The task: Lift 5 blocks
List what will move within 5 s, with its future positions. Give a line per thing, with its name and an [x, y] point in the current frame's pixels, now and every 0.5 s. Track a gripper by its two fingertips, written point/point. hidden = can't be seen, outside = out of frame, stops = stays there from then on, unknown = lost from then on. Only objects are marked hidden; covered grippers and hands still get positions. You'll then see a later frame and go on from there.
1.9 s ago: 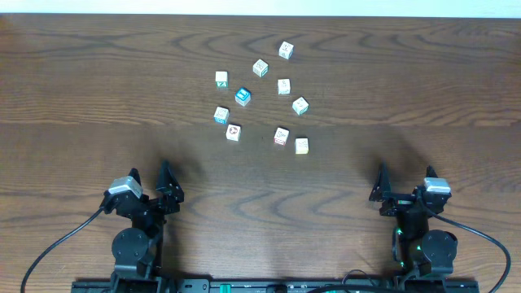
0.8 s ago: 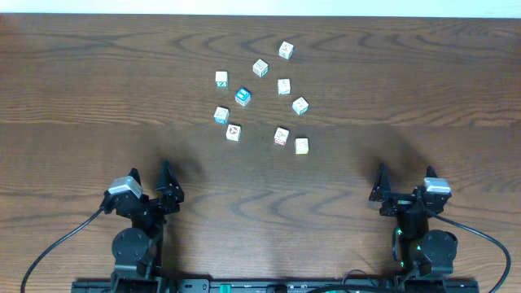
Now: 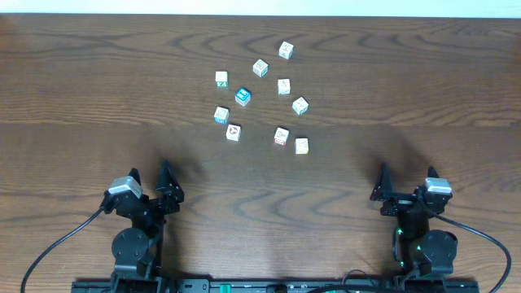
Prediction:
white block with red side: [282, 136] [282, 136] [282, 136] [282, 136] [281, 136] [281, 137] [281, 140] [281, 147] stops
robot's right gripper: [384, 164]/[427, 168] [364, 175]/[404, 169] [360, 138]/[400, 137] [316, 114]/[350, 112] [284, 116]/[284, 116] [275, 107]/[275, 107] [278, 125]/[278, 125] [277, 134]/[277, 134] [280, 119]/[280, 119] [307, 119]/[307, 119] [304, 127]/[304, 127]

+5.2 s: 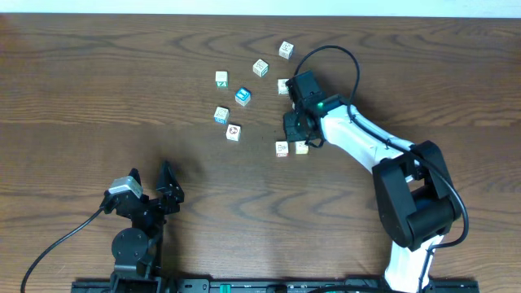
white block with yellow side: [302, 146] [302, 147] [302, 147] [301, 148] [300, 148] [298, 149] [294, 150] [290, 151] stops
robot's right gripper: [297, 130]/[297, 130] [299, 135]/[299, 135] [303, 125]/[303, 125] [327, 134]/[327, 134] [307, 143]/[307, 143] [306, 146]/[306, 146] [299, 148]/[299, 148] [300, 146]/[311, 146] [288, 119]/[319, 110] [284, 110]/[309, 97] [288, 114]/[304, 104]

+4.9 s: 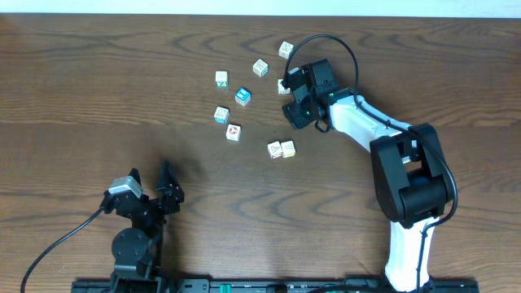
robot's right gripper: [286, 114]/[303, 104] [291, 108]/[305, 99] [292, 102]/[305, 94] [295, 105]/[305, 99] [297, 104]/[303, 101] [301, 98]/[307, 95] [349, 107]/[358, 105] [358, 160]/[367, 160] [318, 139]/[325, 138] [308, 142]/[317, 141] [305, 141]/[315, 139]

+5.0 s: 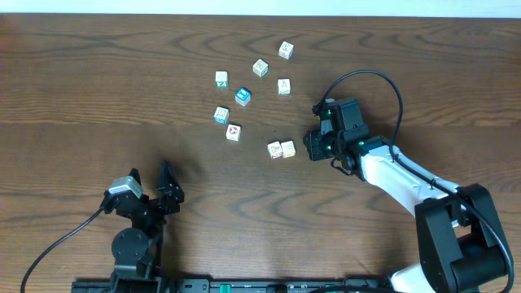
white block with green side: hidden hidden hidden hidden [310, 146] [310, 146] [310, 146] [304, 149] [301, 150] [298, 151] [296, 151]
robot's right gripper: [305, 141]/[315, 139] [301, 133]/[310, 131] [315, 119]/[315, 119] [313, 127]/[313, 127] [300, 133]/[300, 133] [322, 115]/[322, 115] [327, 133]/[327, 133] [310, 142]/[310, 142] [317, 153]/[317, 153] [310, 155]/[310, 155] [304, 150]/[304, 150]

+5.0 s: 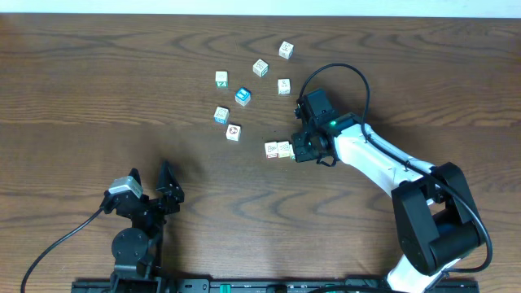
robot's right gripper: [304, 150]/[304, 150] [311, 155]/[311, 155] [309, 165]/[309, 165] [302, 163]/[302, 163] [299, 159]/[299, 159] [295, 159]/[295, 159] [298, 163]/[298, 163] [311, 154]/[311, 154] [304, 149]/[304, 149] [300, 151]/[300, 151] [318, 152]/[321, 152]

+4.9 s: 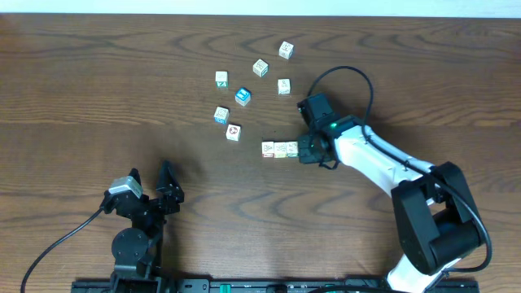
robot's left gripper: [138, 162]/[168, 158] [135, 162]/[167, 158] [128, 163]/[159, 156] stops
robot's right gripper: [310, 153]/[314, 153] [302, 102]/[326, 100] [286, 82]/[313, 79] [266, 78]/[287, 75] [275, 88]/[288, 86] [280, 90]/[289, 89] [293, 84]/[302, 83] [381, 103]/[394, 103] [345, 163]/[354, 165] [325, 152]/[333, 153] [316, 145]/[324, 145]

